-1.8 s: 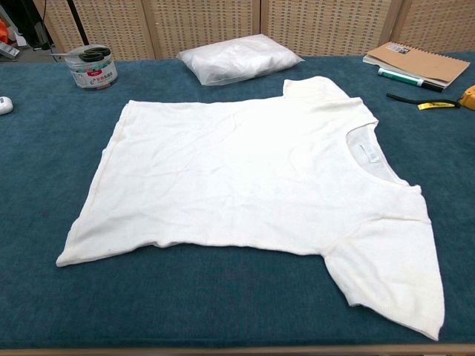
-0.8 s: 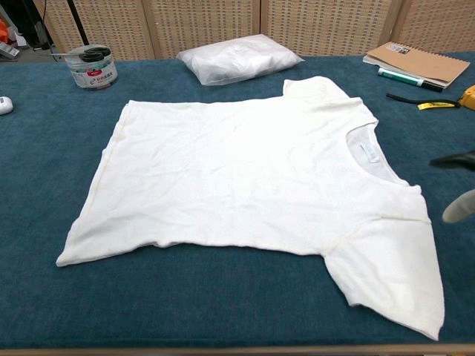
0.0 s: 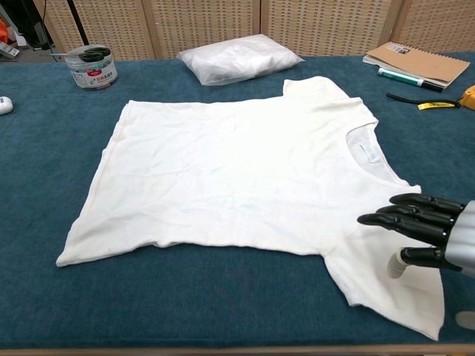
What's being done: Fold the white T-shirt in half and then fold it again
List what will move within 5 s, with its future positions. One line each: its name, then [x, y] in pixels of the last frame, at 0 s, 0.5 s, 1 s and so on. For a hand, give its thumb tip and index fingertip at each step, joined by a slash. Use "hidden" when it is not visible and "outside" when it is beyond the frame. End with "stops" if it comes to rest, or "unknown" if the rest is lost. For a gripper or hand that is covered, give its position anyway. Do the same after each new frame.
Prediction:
left robot hand: outside outside outside outside outside outside [33, 264]/[46, 229] [56, 270]/[70, 237] [68, 272]/[82, 240] [71, 262]/[78, 236] [76, 247]/[81, 234]
right robot hand: [456, 319]/[393, 276] [438, 310]/[375, 267] [410, 277]/[378, 268] [405, 276]/[393, 276] [412, 268]/[402, 268] [420, 258]/[408, 258] [424, 255]/[412, 254] [425, 256]/[413, 254] [426, 256]/[414, 253] [427, 254]/[415, 251] [428, 252]/[416, 248]

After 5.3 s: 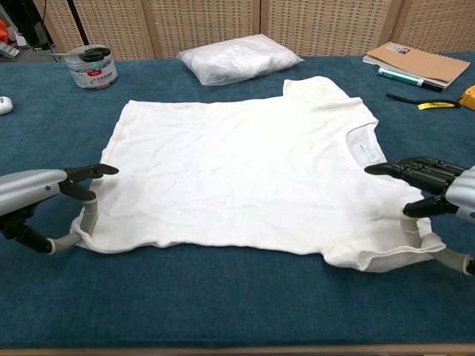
white T-shirt: [257, 178] [257, 184] [257, 194] [255, 216] [254, 219] [252, 204] [250, 182] [246, 166] [244, 159] [245, 155] [245, 151]
left robot hand: [82, 236]/[85, 233] [53, 238]/[56, 233] [14, 250]/[19, 245] [1, 276]/[2, 266] [4, 276]/[6, 266] [16, 221]/[19, 215] [54, 162]/[59, 157] [80, 133]/[84, 129] [88, 129]/[96, 117] [93, 130]/[107, 107] [85, 97]/[103, 64]
right robot hand: [428, 251]/[416, 247] [439, 267]/[427, 263] [457, 295]/[443, 289] [472, 345]/[469, 334] [473, 320]/[470, 319] [469, 231]/[457, 228] [421, 134]/[410, 127] [372, 103]/[361, 90] [355, 98]/[343, 82] [350, 91]/[338, 74] [340, 76]/[333, 61]

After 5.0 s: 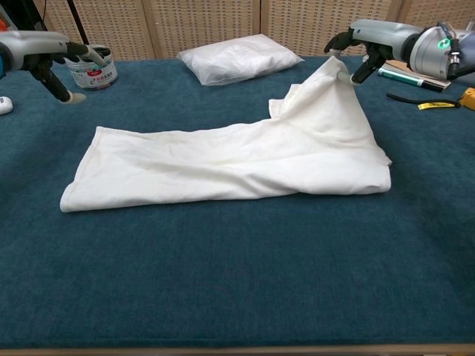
white T-shirt: [245, 151] [243, 148] [243, 148] [238, 152] [236, 154] stops
left robot hand: [85, 97]/[103, 64] [54, 79]/[76, 42] [48, 81]/[70, 47] [46, 83]/[68, 49] [38, 98]/[63, 62] [33, 118]/[60, 80] [48, 132]/[75, 94] [75, 138]/[97, 105] [93, 145]/[109, 123] [98, 144]/[102, 131] [96, 140]/[97, 128]
right robot hand: [340, 76]/[333, 61] [331, 71]/[327, 57] [327, 75]/[325, 60] [335, 80]/[326, 35] [366, 82]/[351, 16] [393, 91]/[375, 17] outside outside outside outside outside

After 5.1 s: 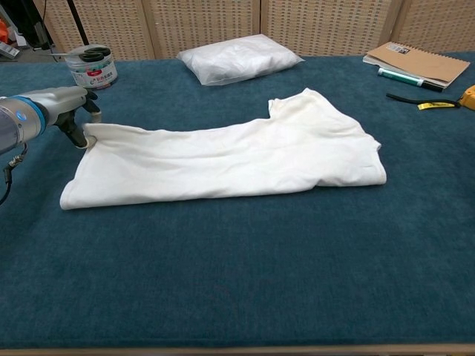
white T-shirt: [234, 153] [176, 150] [84, 149] [42, 150] [42, 151] [73, 146] [94, 144] stops
left robot hand: [95, 139]/[96, 127] [32, 128]/[35, 115] outside outside outside [86, 82]/[90, 69] [107, 93]/[111, 80] [132, 104]/[141, 62] [91, 128]/[117, 77] [53, 148]/[85, 106] [57, 157]/[85, 123]

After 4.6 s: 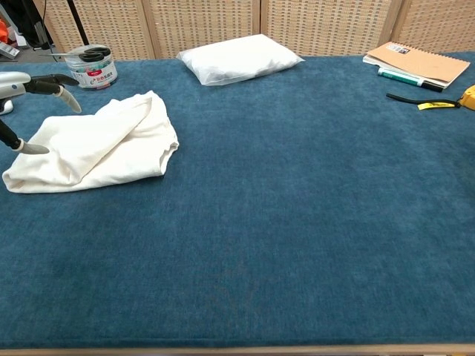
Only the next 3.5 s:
left robot hand: [48, 151]/[79, 112] [59, 159]/[86, 125] [66, 146]/[79, 135] [86, 137]/[99, 132] [118, 146]/[134, 137] [135, 155]/[170, 101] [150, 165]/[185, 100] [119, 131]/[145, 51]

